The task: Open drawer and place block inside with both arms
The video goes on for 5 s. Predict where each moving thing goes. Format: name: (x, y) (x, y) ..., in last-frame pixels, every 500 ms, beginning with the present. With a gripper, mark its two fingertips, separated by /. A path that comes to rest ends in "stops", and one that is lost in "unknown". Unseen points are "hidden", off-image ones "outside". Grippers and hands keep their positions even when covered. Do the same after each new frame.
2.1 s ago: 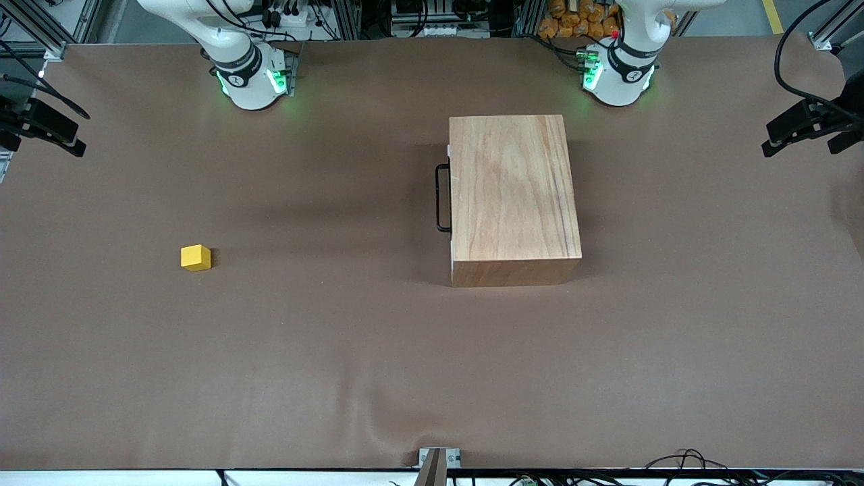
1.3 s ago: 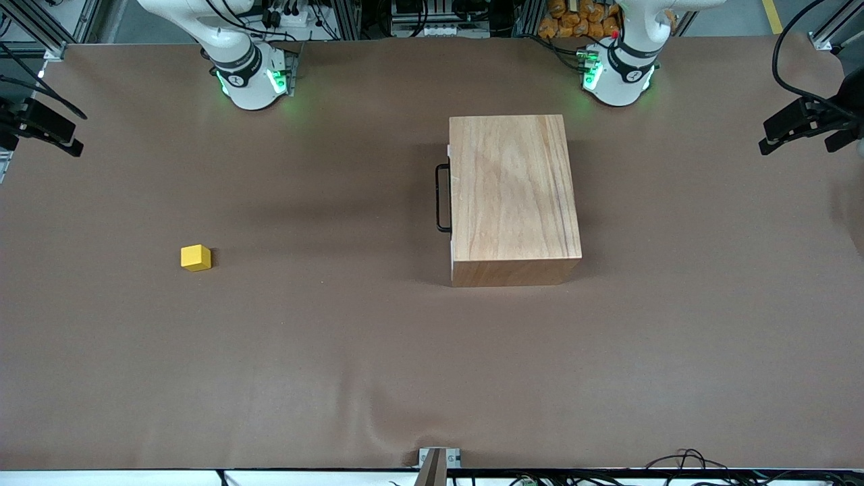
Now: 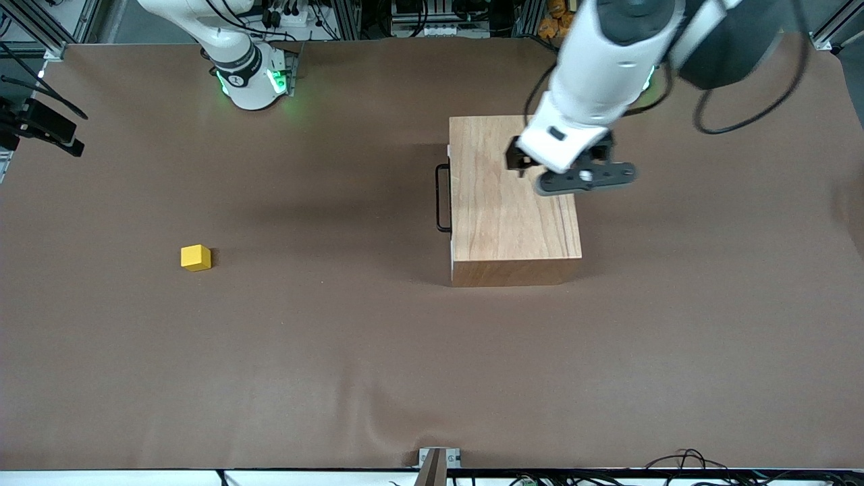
wooden drawer with black handle: (501, 200) (501, 200) (501, 200) (501, 200) (501, 200) (501, 200) (501, 200) (501, 200) (498, 200) (491, 200) (483, 200)
robot's left gripper: (519, 172)/(572, 166) (436, 160)/(484, 156) (393, 168)/(436, 168) (394, 184)/(433, 183) (403, 191)/(441, 189) (406, 197)/(442, 191) (403, 201)/(439, 194) (400, 203)/(436, 197) (397, 206)/(433, 200) (389, 206)/(426, 201) (381, 202)/(418, 198)
robot's right gripper: (19, 146)/(79, 151) (19, 146)/(80, 151) (21, 145)/(81, 150) (27, 143)/(87, 148) (39, 144)/(99, 147) (41, 146)/(100, 148) (41, 146)/(100, 149) (37, 148)/(95, 152) (45, 161)/(101, 164) (46, 163)/(102, 166) (51, 170)/(106, 174)

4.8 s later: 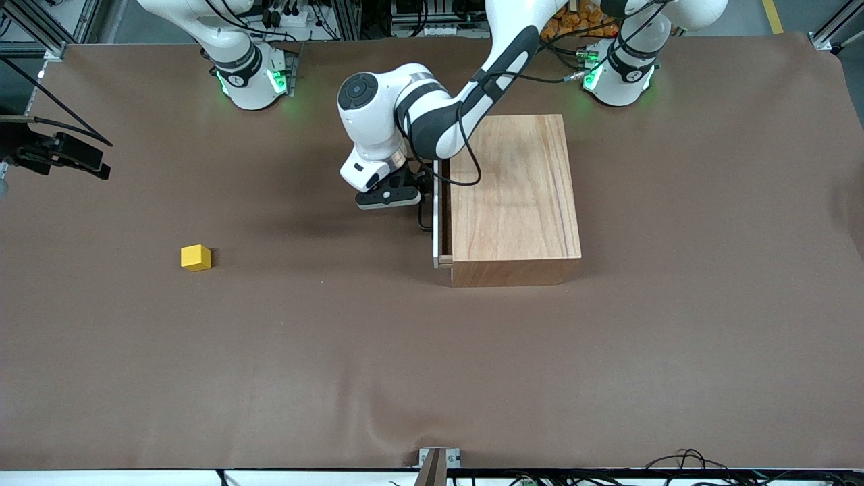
wooden drawer with black handle: (486, 200) (479, 200) (473, 200) (467, 200) (461, 200) (458, 200) (456, 200) (451, 200) (446, 200) stops
robot's left gripper: (383, 203)/(420, 198) (376, 201)/(413, 198) (372, 202)/(409, 199) (366, 199)/(403, 197) (360, 196)/(398, 195) (353, 195)/(391, 195) (353, 196)/(391, 196) (350, 194)/(388, 195) (343, 193)/(380, 195) (337, 190)/(375, 192) (340, 177)/(381, 178)
robot's right gripper: (51, 170)/(106, 173) (54, 173)/(109, 176) (65, 184)/(117, 188) (75, 196)/(126, 201) (71, 196)/(121, 201) (71, 196)/(121, 201) (72, 196)/(122, 201) (73, 195)/(123, 201) (73, 195)/(123, 201) (68, 197)/(117, 204) (82, 221)/(127, 227)

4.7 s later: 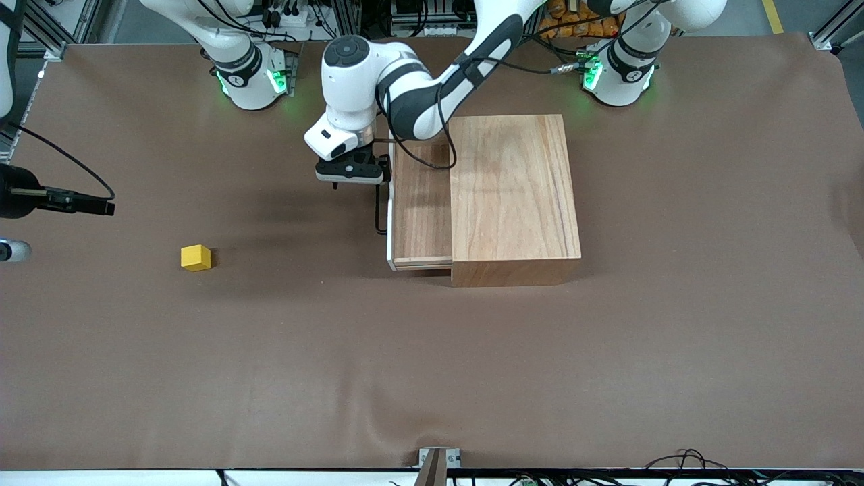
yellow cube block: (196, 258) (196, 258) (196, 258) (196, 258) (196, 258) (199, 257) (219, 246) (308, 218) (387, 195) (409, 195) (414, 201)
robot's left gripper: (335, 185)/(374, 187) (352, 172)/(395, 170) (431, 183)/(479, 169) (529, 209)/(579, 191) (647, 202)/(701, 188) (715, 181)/(772, 174) (720, 171)/(778, 164) (733, 166)/(792, 167) (738, 168)/(796, 168) (735, 173)/(793, 174) (732, 173)/(791, 174)
robot's right gripper: (64, 203)/(111, 209) (124, 242)/(164, 246) (161, 255)/(197, 252) (170, 257)/(205, 252) (170, 256)/(204, 251) (185, 255)/(204, 252) (197, 243)/(217, 239) (298, 209)/(323, 207) (383, 179)/(407, 178) (405, 190)/(428, 190) (394, 193)/(435, 197)

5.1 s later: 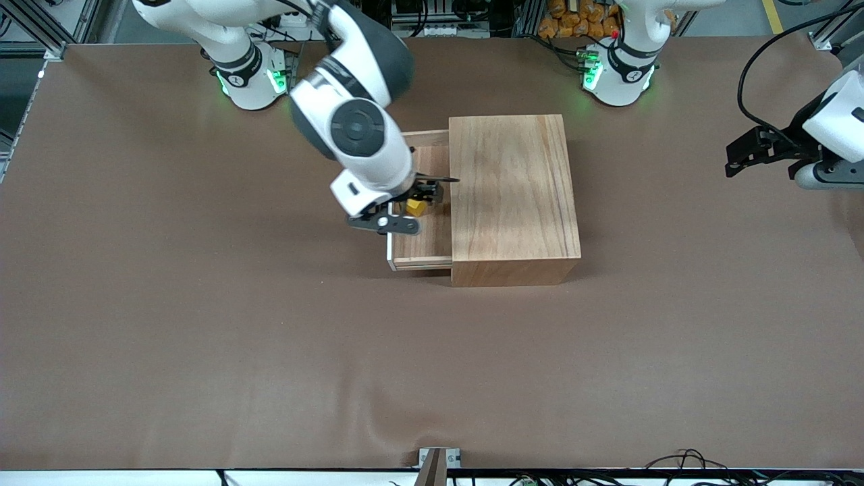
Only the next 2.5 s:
robot's right gripper: (386, 195)/(428, 200) (291, 226)/(334, 243) (149, 235)/(190, 255) (51, 184)/(103, 194) (54, 145)/(107, 155) (44, 149)/(102, 154)

